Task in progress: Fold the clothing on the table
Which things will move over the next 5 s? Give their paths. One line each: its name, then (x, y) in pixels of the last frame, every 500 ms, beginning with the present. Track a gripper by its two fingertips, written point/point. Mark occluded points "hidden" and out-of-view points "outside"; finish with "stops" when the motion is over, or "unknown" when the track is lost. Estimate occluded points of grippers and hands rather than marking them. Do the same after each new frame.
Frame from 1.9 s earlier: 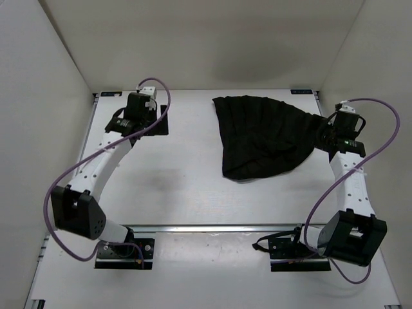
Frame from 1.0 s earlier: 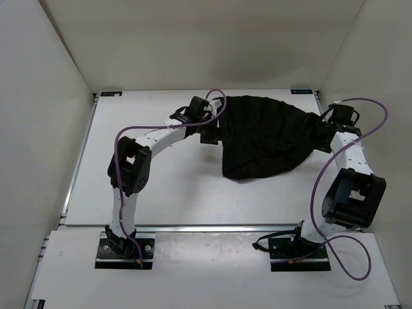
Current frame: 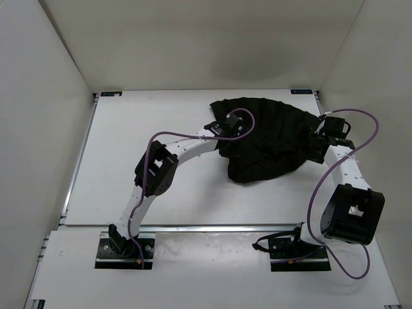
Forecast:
black pleated skirt: (266, 138) (248, 143) (243, 145) (242, 145) (242, 145) (247, 145) (249, 147) (249, 147) (250, 147) (252, 147) (255, 146)
robot's left gripper: (234, 157)/(236, 157) (212, 163)/(212, 163) (211, 167)/(211, 167) (210, 166)/(211, 166) (210, 166)/(211, 166) (208, 164)/(209, 164) (196, 160)/(212, 157) (218, 164)/(233, 165) (216, 168)/(227, 167) (218, 161)/(218, 161) (218, 153)/(233, 153)
robot's right gripper: (288, 148)/(304, 156) (283, 153)/(298, 159) (264, 160)/(278, 163) (265, 165)/(279, 169) (265, 164)/(276, 168) (280, 170)/(280, 170) (278, 174)/(278, 174) (278, 174)/(278, 174) (277, 173)/(277, 173) (286, 169)/(286, 169) (284, 160)/(284, 160)

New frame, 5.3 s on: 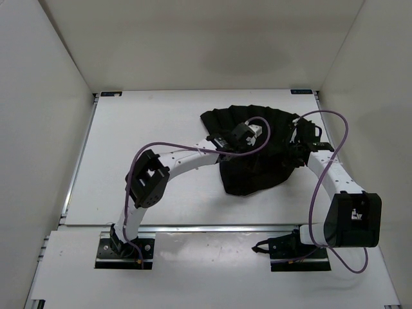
black pleated skirt: (256, 146) (256, 146) (259, 141) (263, 138) (267, 135) (264, 135) (249, 132) (235, 134) (231, 148) (226, 165) (230, 155)
robot's left gripper: (243, 164)/(258, 169) (238, 178)/(254, 183) (229, 166)/(245, 171) (219, 156)/(234, 161) (217, 145)/(228, 149) (219, 141)/(219, 141) (200, 114)/(200, 114) (188, 140)/(188, 140) (185, 70)/(185, 70) (178, 170)/(178, 170) (182, 153)/(182, 153)
robot's right gripper: (282, 165)/(282, 165) (282, 166)/(282, 166) (281, 167)/(281, 167) (281, 166)/(281, 166) (279, 167)/(279, 167) (281, 164)/(281, 164) (279, 127)/(279, 127) (263, 143)/(263, 143) (279, 82)/(279, 82) (262, 176)/(262, 176) (261, 151)/(261, 151)

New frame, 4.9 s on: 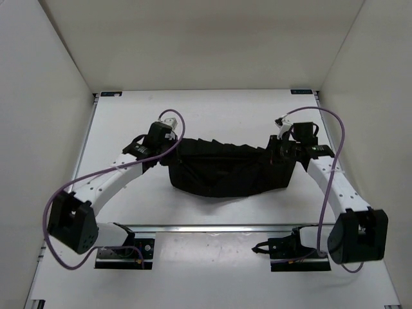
black pleated skirt: (229, 169) (233, 106) (220, 151) (217, 163) (217, 164) (219, 167) (219, 168) (220, 168) (219, 167) (215, 160) (220, 131)
robot's left gripper: (180, 160)/(180, 160) (177, 99)/(177, 99) (175, 170)/(175, 170) (173, 180)/(173, 180) (175, 183)/(175, 183) (175, 183)/(175, 183) (174, 183)/(174, 183) (175, 183)/(175, 183) (172, 183)/(172, 183) (172, 179)/(172, 179) (172, 169)/(172, 169)
robot's right gripper: (261, 160)/(261, 160) (267, 93)/(267, 93) (256, 173)/(256, 173) (255, 178)/(256, 178) (247, 178)/(257, 179) (236, 182)/(244, 182) (240, 186)/(246, 185) (239, 200)/(249, 199) (248, 199)/(250, 198) (257, 171)/(257, 171) (258, 165)/(258, 165)

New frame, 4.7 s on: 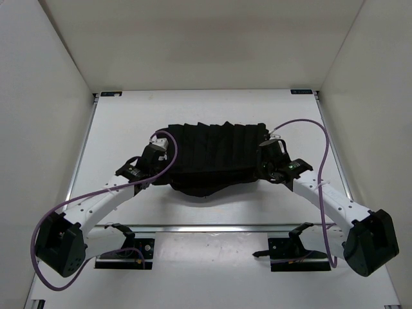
black pleated skirt: (214, 157) (223, 115) (221, 118) (222, 159) (226, 167) (230, 155) (226, 161) stops
robot's left gripper: (170, 179)/(170, 179) (180, 120)/(180, 120) (167, 88)/(167, 88) (167, 162)/(167, 162) (184, 141)/(184, 141) (180, 143)/(180, 143) (172, 153)/(172, 153) (169, 145)/(177, 145) (164, 130)/(182, 130) (191, 162)/(191, 162) (188, 169)/(188, 169)
robot's right gripper: (256, 173)/(256, 173) (268, 112)/(268, 112) (268, 93)/(268, 93) (256, 162)/(256, 162) (258, 157)/(258, 157) (257, 131)/(257, 131) (254, 155)/(254, 155) (254, 138)/(263, 139) (257, 139)/(273, 141) (257, 170)/(262, 171) (259, 171)/(260, 171)

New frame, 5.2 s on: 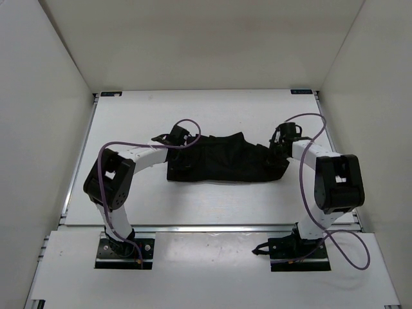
black pleated skirt: (223, 160) (222, 160) (222, 160) (221, 159) (217, 156) (213, 149) (211, 145) (211, 151) (209, 155) stops
robot's left gripper: (185, 169)/(185, 169) (185, 169)/(185, 169) (179, 158)/(179, 158) (178, 166)/(178, 166) (179, 167)/(179, 167) (187, 162)/(187, 162) (199, 157)/(199, 157) (200, 161)/(200, 161) (200, 168)/(200, 168) (198, 170)/(198, 170) (193, 167)/(194, 166)
robot's right gripper: (266, 166)/(266, 166) (264, 149)/(280, 155) (259, 172)/(276, 179) (263, 167)/(277, 174) (264, 163)/(264, 163) (242, 126)/(242, 126) (200, 142)/(200, 142) (193, 153)/(193, 153) (188, 158)/(188, 158) (186, 164)/(191, 163) (192, 137)/(201, 136)

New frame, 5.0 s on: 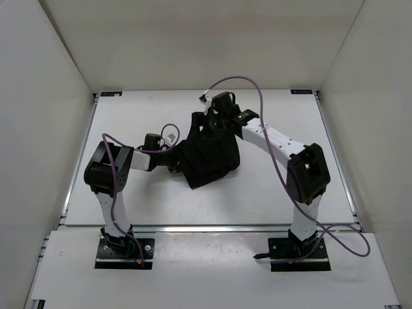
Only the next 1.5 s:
black pleated skirt: (207, 158) (207, 157) (196, 160) (192, 160)
robot's left gripper: (194, 168)/(195, 168) (174, 144)/(180, 138) (185, 150)/(189, 147) (178, 164)/(188, 160)
robot's right gripper: (188, 142)/(198, 141) (222, 152)/(222, 152) (207, 163)/(207, 163) (217, 137)/(228, 135)

